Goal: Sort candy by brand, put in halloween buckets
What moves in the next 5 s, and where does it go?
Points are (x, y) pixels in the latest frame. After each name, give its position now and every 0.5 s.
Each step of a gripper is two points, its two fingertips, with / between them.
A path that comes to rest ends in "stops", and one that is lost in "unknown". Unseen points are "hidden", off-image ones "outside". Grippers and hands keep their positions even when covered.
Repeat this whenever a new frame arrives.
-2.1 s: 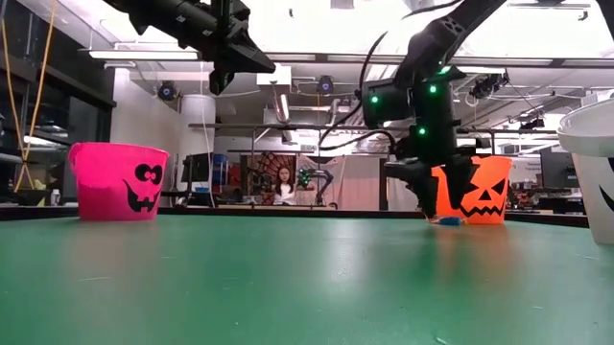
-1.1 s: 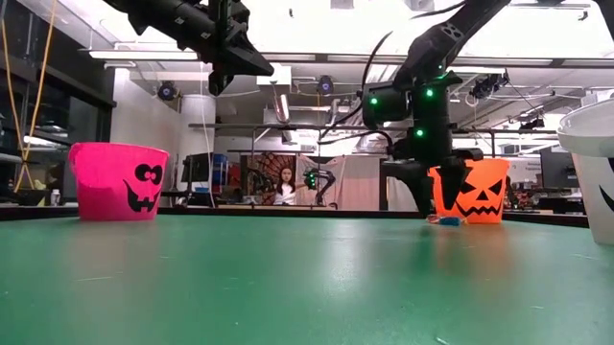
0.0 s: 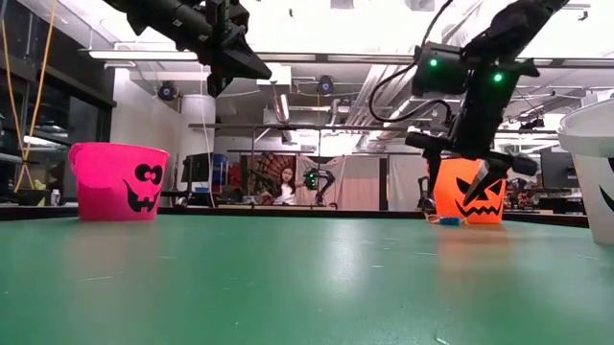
robot's right gripper: (431, 195)/(464, 205) (426, 214)/(458, 216) (441, 222)/(474, 220) (447, 235)/(472, 233) (449, 228)/(451, 228) (439, 132)/(439, 133) (476, 140)/(476, 140) (458, 146)/(481, 148) (399, 20)/(407, 57) outside outside

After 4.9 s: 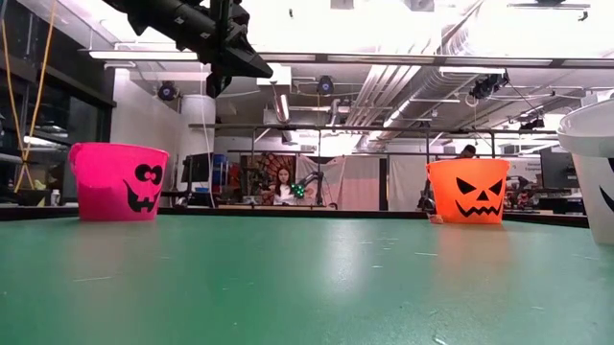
dark candy with gold wrapper ends: hidden hidden hidden hidden hidden hidden (580, 88) (484, 77) (458, 102) (465, 142) hidden
robot's right gripper: outside outside outside outside outside/(543, 305) outside outside (473, 56)/(472, 56) (465, 107)/(466, 107) (469, 151)/(473, 151) (439, 144)/(462, 151)

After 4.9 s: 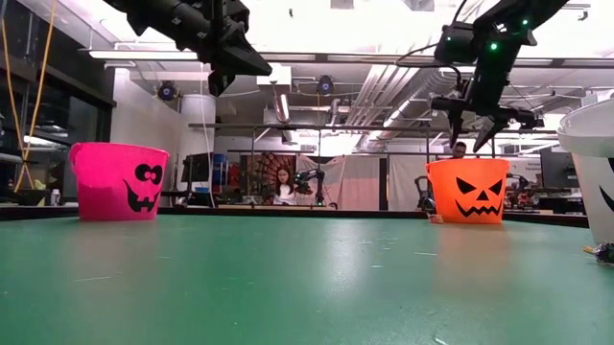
pink wrapped candy: (436, 218) (436, 218) (436, 218) (436, 218) (436, 218) (437, 219) (441, 212) (455, 176) (469, 140) hidden hidden
robot's left gripper: (272, 73)/(272, 73) (272, 73)/(272, 73) (272, 74)/(272, 74) (271, 74)/(271, 74) (270, 76)/(270, 76) (269, 76)/(269, 76) (269, 76)/(269, 76) (270, 76)/(270, 76) (270, 80)/(270, 80) (270, 79)/(270, 79) (273, 86)/(273, 86)
robot's right gripper: (452, 149)/(472, 153) (389, 113)/(409, 127) (398, 171)/(422, 170) (427, 201)/(457, 198) (425, 209)/(453, 212) (426, 219)/(451, 222) (434, 230)/(438, 230) (418, 141)/(420, 141) (465, 141)/(476, 141) (434, 118)/(459, 127) outside

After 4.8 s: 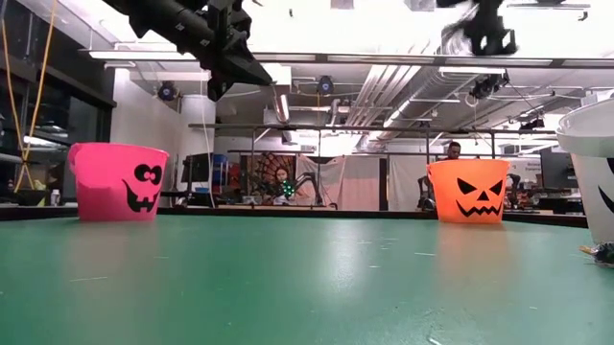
robot's right gripper: outside/(443, 38) outside outside outside outside outside outside outside outside outside outside

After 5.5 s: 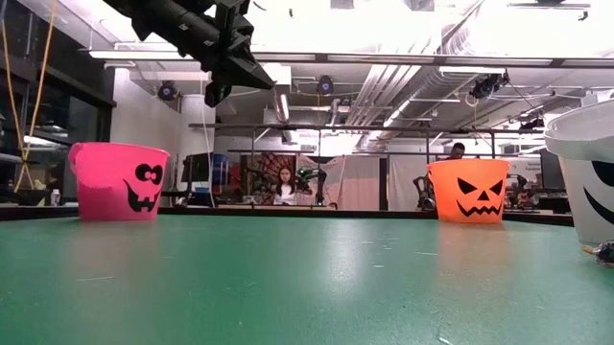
robot's left gripper: (273, 87)/(273, 87) (273, 87)/(273, 87) (273, 87)/(273, 87) (273, 87)/(273, 87) (274, 86)/(274, 86) (275, 83)/(275, 83) (284, 51)/(284, 51) (280, 39)/(280, 39) (284, 25)/(284, 25) (295, 26)/(295, 26) (295, 32)/(295, 32)
robot's right gripper: outside outside outside outside outside (471, 35)/(472, 36) (467, 99)/(474, 98) (454, 117)/(473, 116) (430, 30)/(444, 61) outside outside

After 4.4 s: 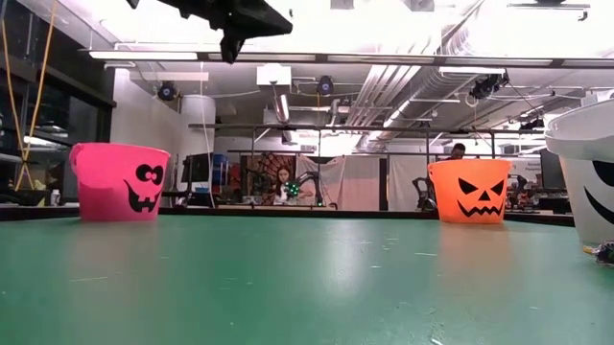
dark candy with gold wrapper ends: (602, 253) (602, 253) (602, 253) (592, 255) (486, 95) hidden hidden hidden hidden hidden hidden
robot's left gripper: (293, 30)/(293, 30) (296, 31)/(296, 31) (295, 32)/(295, 32) (294, 35)/(294, 35) (290, 32)/(290, 32) outside outside outside (179, 16)/(179, 16) (170, 40)/(170, 40) (171, 43)/(171, 43)
robot's right gripper: outside outside (566, 244)/outside (608, 274)/outside (491, 87)/(495, 89) (462, 118)/(464, 118) (463, 142)/(473, 144) (446, 115)/(465, 127) (434, 68)/(450, 88) (465, 49)/(471, 70) (498, 9)/(497, 12)

